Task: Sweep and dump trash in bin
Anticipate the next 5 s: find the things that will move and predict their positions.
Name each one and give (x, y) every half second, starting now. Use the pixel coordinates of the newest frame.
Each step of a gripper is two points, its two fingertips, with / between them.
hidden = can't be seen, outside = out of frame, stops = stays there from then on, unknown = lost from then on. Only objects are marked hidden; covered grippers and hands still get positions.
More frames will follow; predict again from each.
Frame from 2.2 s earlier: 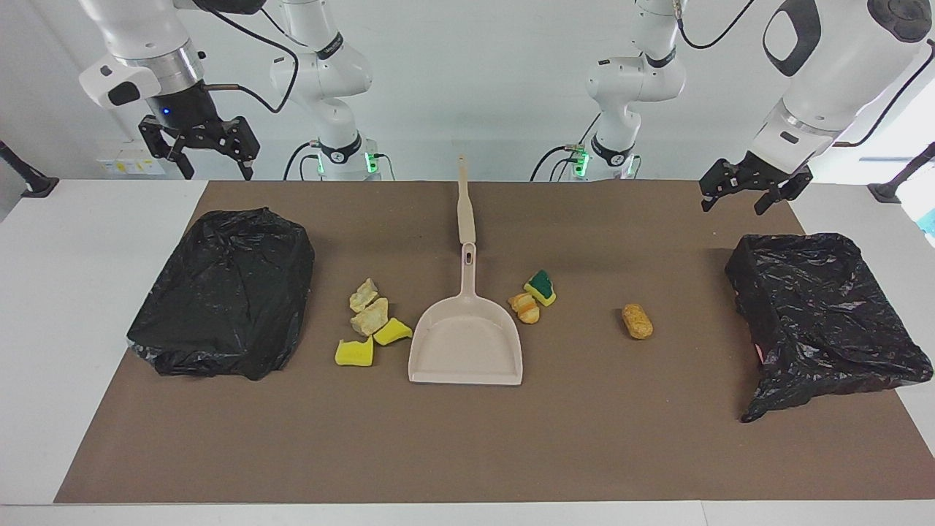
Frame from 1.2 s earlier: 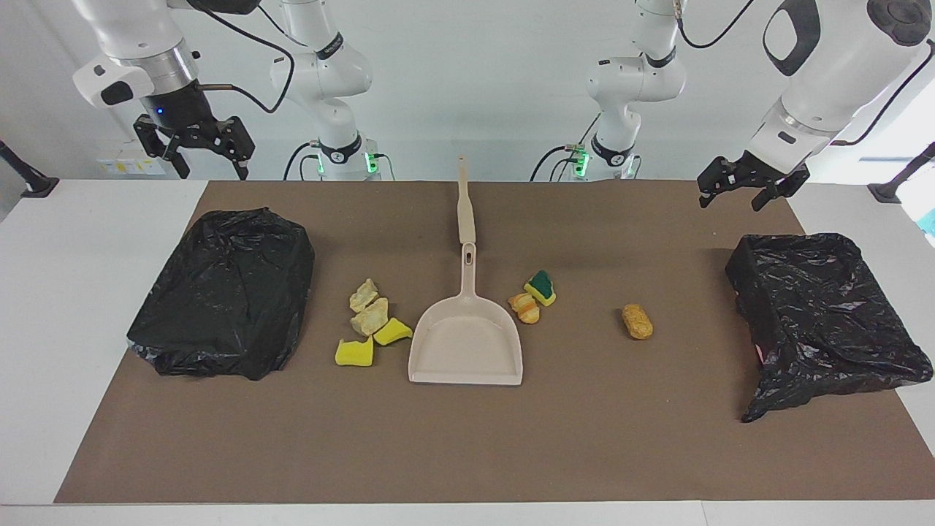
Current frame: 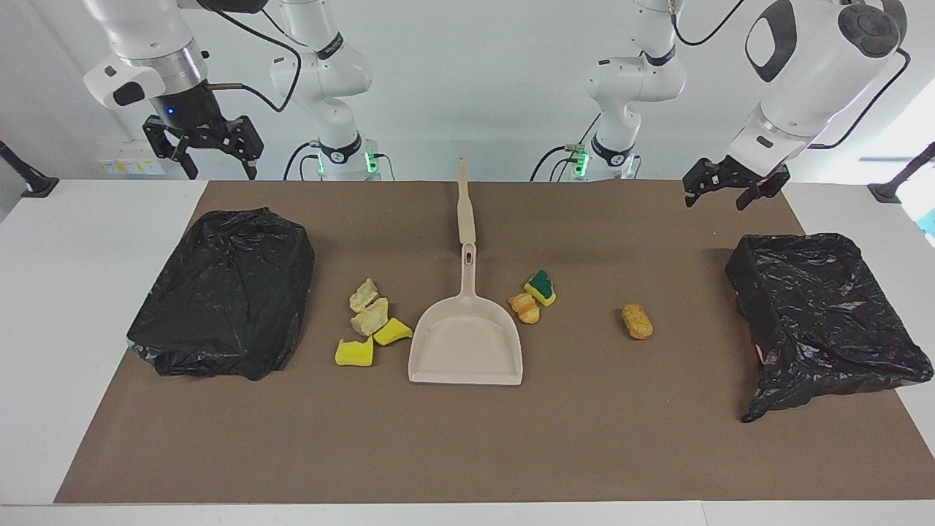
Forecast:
beige hand brush: (466, 210) (466, 210) (466, 210) (466, 210) (466, 210) (466, 210) (466, 210) (466, 210) (470, 213) (515, 230) (571, 255)
robot's left gripper: (691, 203)/(738, 206) (626, 221)/(671, 222) (543, 218)/(585, 218) (484, 212)/(522, 210) (452, 190)/(487, 189) (445, 179)/(478, 179) (445, 183)/(473, 181) (449, 184)/(471, 183) (457, 188)/(466, 187) (485, 189)/(495, 187) (545, 223)/(555, 220)
robot's right gripper: (196, 175)/(251, 176) (196, 176)/(251, 176) (196, 176)/(251, 176) (196, 176)/(251, 176) (195, 175)/(250, 176) (195, 175)/(250, 176) (196, 175)/(250, 175) (197, 175)/(251, 175) (197, 174)/(251, 175) (201, 174)/(256, 175) (282, 200)/(333, 202)

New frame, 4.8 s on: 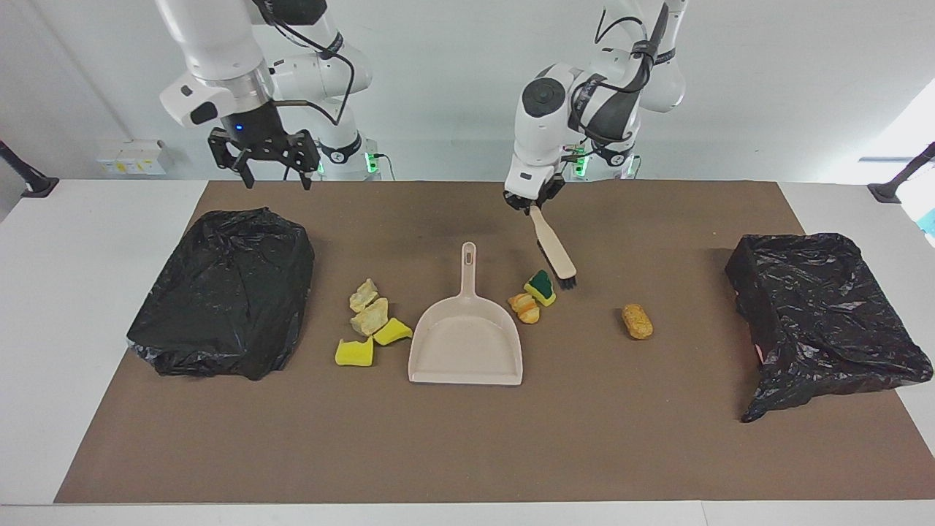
beige dustpan: (466, 333) (466, 333) (466, 333) (466, 333) (466, 333) (467, 335) (464, 323) (462, 301) (466, 292) stops
beige hand brush: (551, 244) (618, 281) (684, 302) (660, 303) (612, 297) (594, 291) (608, 293) (609, 292) (595, 288) (551, 273) (514, 259)
green and yellow sponge piece: (541, 288) (541, 288) (541, 288) (541, 288) (541, 288) (539, 287) (536, 286) (536, 286) (536, 286) (517, 280) (476, 270)
small orange croissant: (524, 307) (524, 307) (524, 307) (524, 307) (524, 307) (524, 307) (524, 307) (524, 307) (524, 307) (513, 312) (483, 316)
golden brown nugget: (637, 320) (637, 320) (637, 320) (628, 319) (595, 313) (566, 306) (564, 305) (564, 305) (564, 305) (535, 298) (485, 289)
robot's left gripper: (525, 212)/(535, 209) (591, 246)/(601, 243) (656, 268)/(667, 266) (646, 271)/(656, 271) (601, 263)/(612, 263) (566, 252)/(576, 252) (594, 261)/(604, 260) (591, 260)/(601, 259) (579, 256)/(589, 255) (531, 243)/(541, 242) (495, 223)/(505, 224)
robot's right gripper: (253, 185)/(305, 186) (346, 251)/(394, 255) (432, 280)/(475, 283) (449, 277)/(488, 278) (459, 274)/(479, 275) (455, 277)/(468, 275) (413, 275)/(424, 267) (393, 278)/(399, 267) (405, 278)/(408, 267) stops

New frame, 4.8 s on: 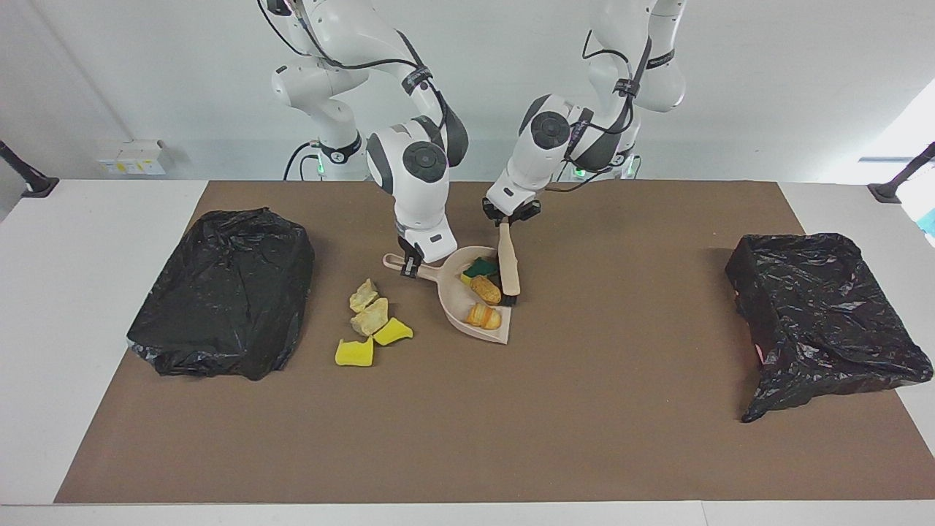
beige dustpan: (470, 288) (469, 289) (416, 287) (329, 270) (237, 245) (212, 235) (193, 228) (190, 228) (185, 226) (177, 225) (175, 229)
beige hand brush: (507, 256) (529, 266) (535, 262) (521, 245) (498, 227) stops
green and yellow sponge piece: (478, 270) (473, 270) (425, 265) (343, 246) (253, 222) (225, 213) (206, 209) (206, 212) (207, 213) (200, 211) (219, 229)
small orange croissant: (484, 316) (482, 317) (419, 315) (326, 299) (235, 272) (217, 264) (207, 259) (211, 264) (237, 263) stops
golden brown nugget: (485, 289) (483, 289) (429, 286) (342, 268) (250, 242) (230, 235) (220, 232) (246, 250) (253, 283) stops
robot's left gripper: (497, 225)/(507, 226) (514, 233)/(523, 233) (538, 242)/(548, 240) (502, 214)/(511, 213) (482, 200)/(491, 200) (485, 212)/(518, 208) (541, 238)/(580, 234) (632, 237)/(674, 236) (690, 226)/(736, 225) (712, 216)/(760, 215) (714, 214)/(763, 214)
robot's right gripper: (411, 276)/(415, 265) (410, 277)/(413, 266) (366, 274)/(373, 264) (258, 236)/(268, 226) (141, 207)/(153, 197) (117, 201)/(126, 190) (109, 200)/(115, 188) (109, 195)/(116, 183) (108, 185)/(116, 173) (102, 178)/(111, 165) (130, 185)/(139, 173)

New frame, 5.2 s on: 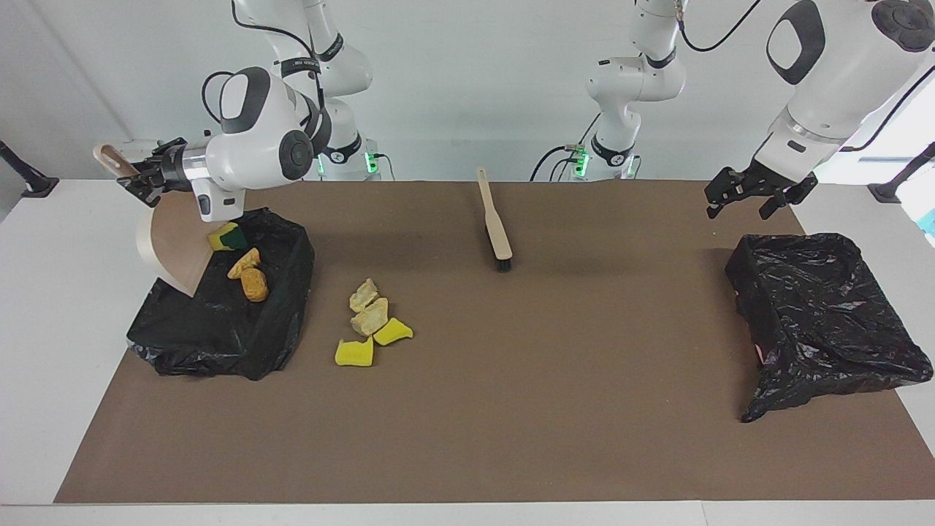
beige dustpan: (174, 231) (174, 222) (236, 234) (306, 254) (413, 317) (489, 356) (507, 364) (513, 366) stops
green and yellow sponge piece: (226, 237) (226, 259) stops
robot's left gripper: (714, 214)/(763, 214) (715, 213)/(765, 215) (715, 212)/(765, 215) (715, 212)/(765, 214) (715, 212)/(765, 214) (715, 212)/(765, 214) (715, 211)/(765, 214) (715, 211)/(765, 214) (706, 213)/(755, 217) (655, 235)/(704, 244) (603, 256)/(650, 263)
robot's right gripper: (123, 183)/(132, 170) (109, 164)/(121, 153) (158, 143)/(175, 137) (277, 177)/(294, 175) (406, 251)/(421, 251) (484, 290)/(498, 290) (497, 297)/(511, 297) (491, 302)/(518, 300) (457, 248)/(501, 242) (446, 173)/(487, 163) (456, 185)/(492, 174)

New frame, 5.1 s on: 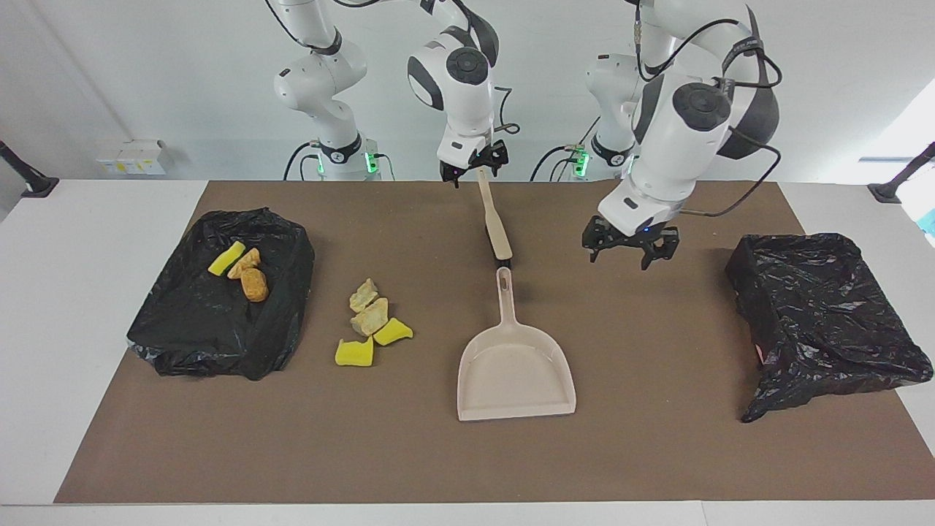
beige dustpan: (516, 365) (516, 365) (516, 365) (514, 366) (522, 371) (544, 374) (552, 362) (533, 337) (506, 316) (500, 307) (498, 304)
beige hand brush: (495, 225) (495, 225) (495, 225) (495, 225) (496, 225) (480, 219) (422, 224) (360, 270) (338, 319) (375, 310) (418, 288)
yellow sponge block: (354, 352) (354, 352) (354, 352) (354, 352) (354, 352) (354, 352) (354, 352) (354, 352) (357, 350) (393, 335) (444, 320)
yellow sponge wedge: (393, 332) (393, 332) (393, 332) (393, 332) (393, 332) (393, 332) (393, 332) (393, 332) (393, 332) (421, 327) (470, 320)
pale bread chunk: (371, 316) (371, 316) (371, 316) (371, 316) (371, 316) (371, 316) (371, 316) (371, 316) (372, 316) (404, 307) (457, 296)
pale bread chunk: (364, 295) (364, 295) (364, 295) (364, 295) (364, 295) (364, 295) (364, 295) (364, 295) (364, 295) (372, 291) (383, 285)
robot's left gripper: (593, 260)/(640, 266) (515, 288)/(558, 291) (487, 294)/(528, 296) (492, 300)/(520, 300) (507, 304)/(520, 304) (553, 302)/(567, 305) (600, 303)/(611, 313) (599, 299)/(607, 310) (567, 286)/(572, 297) (559, 277)/(564, 288) (559, 275)/(564, 286)
robot's right gripper: (458, 185)/(493, 175) (472, 194)/(504, 184) (472, 200)/(504, 191) (471, 198)/(497, 190) (480, 197)/(489, 194) (468, 185)/(478, 183) (417, 172)/(428, 170) (347, 236)/(359, 236) (330, 276)/(341, 276) (369, 267)/(380, 266) (431, 245)/(441, 244)

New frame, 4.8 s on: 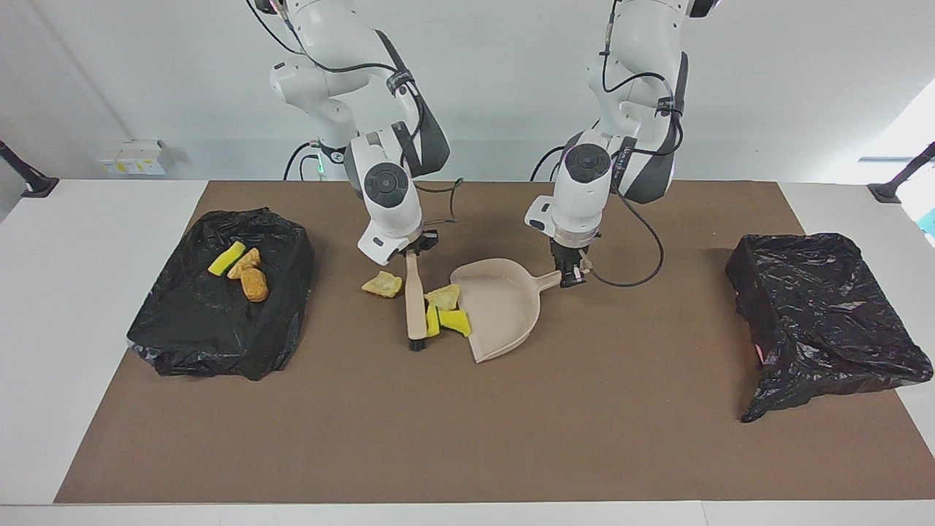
beige dustpan: (500, 304) (497, 303) (495, 300) (490, 290) (486, 283) (488, 285) (504, 298) (528, 310) (588, 315) (680, 299) (767, 287)
beige hand brush: (415, 297) (421, 277) (386, 259) (349, 251) (401, 250) (447, 245) (448, 233) (442, 216) (453, 210) (463, 218) (468, 221)
yellow sponge block: (432, 320) (458, 320) (471, 317) (465, 307) (460, 299) (467, 302) (484, 314) (514, 326) (572, 333) (663, 315) (750, 299)
yellow sponge wedge: (456, 321) (487, 319) (504, 315) (498, 305) (493, 297) (497, 299) (518, 312) (549, 326) (609, 334) (702, 319) (792, 306)
pale bread chunk: (443, 297) (475, 295) (493, 292) (489, 283) (484, 275) (494, 278) (517, 291) (546, 301) (604, 306) (696, 292) (782, 278)
pale bread chunk: (383, 285) (383, 285) (383, 285) (386, 283) (426, 273) (466, 268) (484, 278) (510, 287) (566, 291) (654, 274) (738, 260)
robot's left gripper: (560, 275)/(565, 286) (558, 276)/(563, 286) (557, 277)/(561, 287) (551, 267)/(555, 277) (544, 259)/(547, 269) (544, 259)/(548, 269) (563, 272)/(568, 282) (598, 279)/(604, 291) (660, 285)/(667, 298) (758, 274)/(766, 287) (848, 259)/(858, 271)
robot's right gripper: (406, 254)/(416, 253) (445, 239)/(455, 237) (366, 203)/(378, 203) (341, 208)/(352, 208) (403, 213)/(413, 212) (451, 208)/(460, 206) (437, 192)/(448, 190) (432, 173)/(443, 172) (450, 176)/(460, 175) (459, 186)/(468, 186) (463, 189)/(474, 188)

